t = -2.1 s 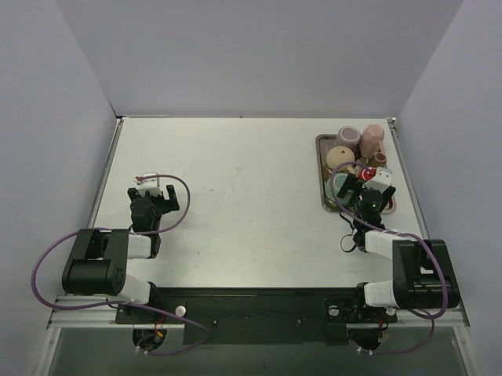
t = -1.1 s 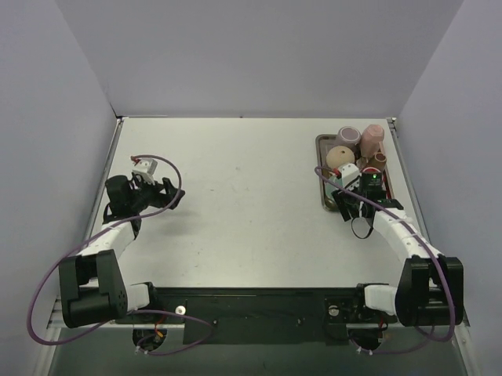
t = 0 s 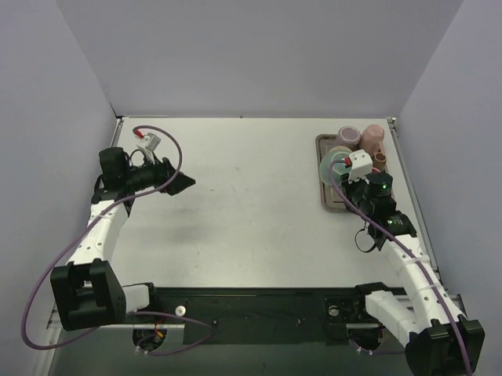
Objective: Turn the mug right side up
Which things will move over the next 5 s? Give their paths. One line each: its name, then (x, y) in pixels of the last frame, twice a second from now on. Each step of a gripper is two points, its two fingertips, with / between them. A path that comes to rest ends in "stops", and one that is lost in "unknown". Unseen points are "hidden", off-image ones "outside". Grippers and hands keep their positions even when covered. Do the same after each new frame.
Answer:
green mug: (334, 168) (280, 156) (235, 155) (205, 169) (176, 183) stops
red mug: (366, 183) (366, 183) (366, 184) (364, 185) (363, 186) (363, 185) (368, 177) (353, 162) (288, 154) (231, 156) (216, 160)
left gripper: (185, 177)/(195, 182) (216, 164)/(220, 173) (214, 163)/(218, 169) (194, 176)/(203, 182) (175, 188)/(187, 195) (171, 182)/(187, 189) (177, 174)/(193, 181) (198, 169)/(208, 179) (217, 161)/(224, 174) (220, 153)/(227, 166) (213, 157)/(218, 167)
right gripper: (343, 180)/(351, 181) (282, 179)/(289, 176) (270, 175)/(277, 173) (316, 178)/(325, 178) (363, 180)/(372, 184) (368, 184)/(375, 187) (374, 182)/(380, 185) (353, 177)/(360, 178) (285, 176)/(291, 173) (254, 176)/(260, 167) (299, 164)/(307, 152)

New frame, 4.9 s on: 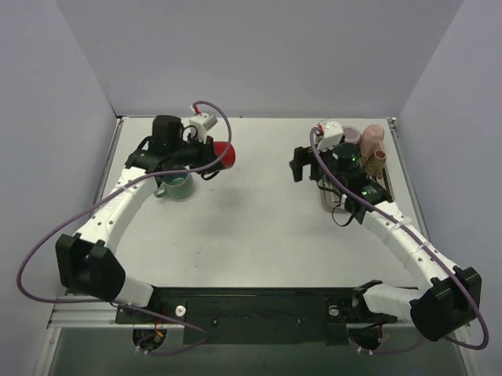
red mug: (217, 156) (210, 183) stops
round tan mug: hidden (340, 161) (340, 161) (341, 164) (321, 135) (250, 135) (233, 141) (185, 187) (162, 211) (156, 215) (156, 215)
left gripper: (214, 151)/(219, 163) (207, 184)/(216, 189) (208, 180)/(222, 188) (212, 173)/(228, 180) (220, 159)/(230, 166) (229, 146)/(233, 153) (228, 144)/(231, 150) (185, 187)/(193, 194) (164, 212)/(173, 218) (157, 217)/(173, 228) (163, 205)/(178, 211)
right gripper: (292, 165)/(299, 149) (335, 158)/(349, 168) (339, 157)/(349, 172) (345, 161)/(351, 174) (321, 155)/(327, 156) (252, 160)/(258, 157) (234, 167)/(239, 163) (307, 159)/(324, 159) (352, 160)/(370, 164) (366, 164)/(378, 170) (373, 163)/(378, 167)

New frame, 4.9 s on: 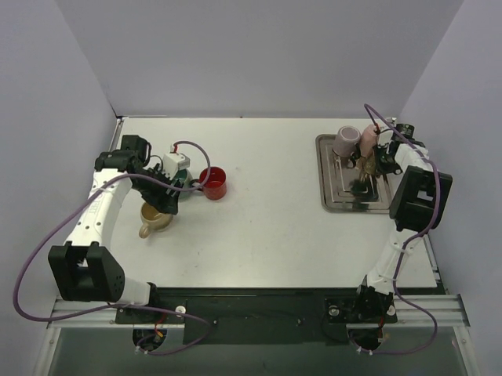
small brown mug: (372, 164) (357, 135) (256, 142) (227, 161) (191, 185) (185, 218) stops
lilac mug: (347, 141) (347, 141) (347, 141) hidden hidden (347, 141) (346, 141) (344, 143) (342, 145) (319, 116) (241, 140)
left gripper: (159, 208)/(175, 214) (185, 189)/(198, 197) (219, 156)/(221, 164) (209, 164)/(213, 174) (189, 184)/(196, 193) (182, 220)/(190, 225) (178, 218)/(192, 224) (176, 215)/(191, 222) (178, 213)/(195, 220) (207, 189)/(218, 198) (218, 146)/(223, 159)
right gripper: (376, 165)/(380, 170) (359, 150)/(364, 152) (250, 161)/(255, 157) (275, 163)/(287, 160) (309, 164)/(329, 163) (349, 159)/(366, 161) (350, 150)/(363, 154) (345, 150)/(352, 154) (347, 152)/(353, 156) (320, 137)/(326, 137) (243, 164)/(248, 160)

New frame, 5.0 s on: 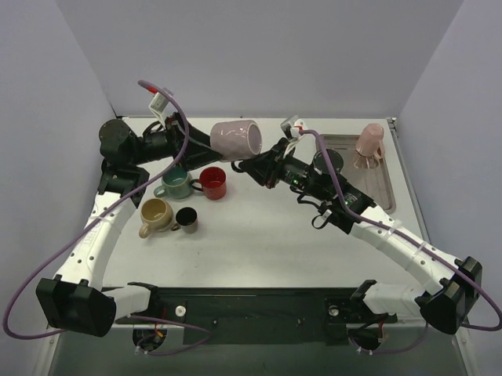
lilac mug: (236, 141) (229, 153) (219, 211) stops
tall pink mug: (371, 140) (371, 140) hidden (371, 140) (367, 142) (363, 140) (347, 106) (253, 112) (220, 135) (187, 144) (129, 172)
left gripper: (219, 143)/(224, 157) (223, 154)/(230, 164) (217, 218)/(225, 223) (215, 222)/(222, 227) (216, 221)/(229, 229) (215, 219)/(229, 228) (217, 192)/(231, 196) (219, 141)/(225, 154) (205, 139)/(209, 149) (184, 145)/(190, 154) (124, 171)/(134, 176)
right gripper: (238, 165)/(244, 161) (261, 152)/(286, 163) (343, 153)/(364, 151) (364, 148)/(382, 147) (365, 152)/(380, 153) (370, 149)/(376, 152) (346, 125)/(351, 126) (248, 134)/(254, 131) (229, 157)/(242, 159) (229, 166)/(259, 178) (273, 195)/(294, 193)

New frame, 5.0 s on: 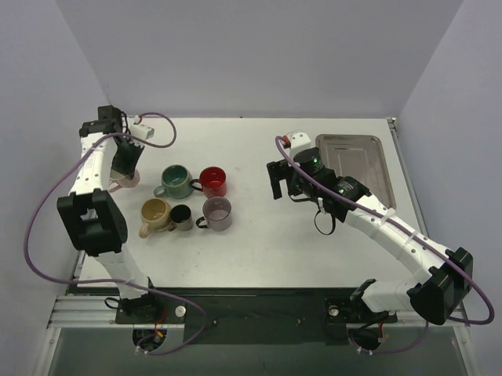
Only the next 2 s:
left gripper: (121, 172)/(131, 177) (125, 167)/(140, 174) (122, 155)/(145, 163) (129, 175)/(158, 177) (122, 191)/(160, 192)
right gripper: (275, 197)/(296, 193) (289, 202)/(312, 200) (304, 208)/(333, 205) (330, 211)/(378, 212) (342, 208)/(393, 218)

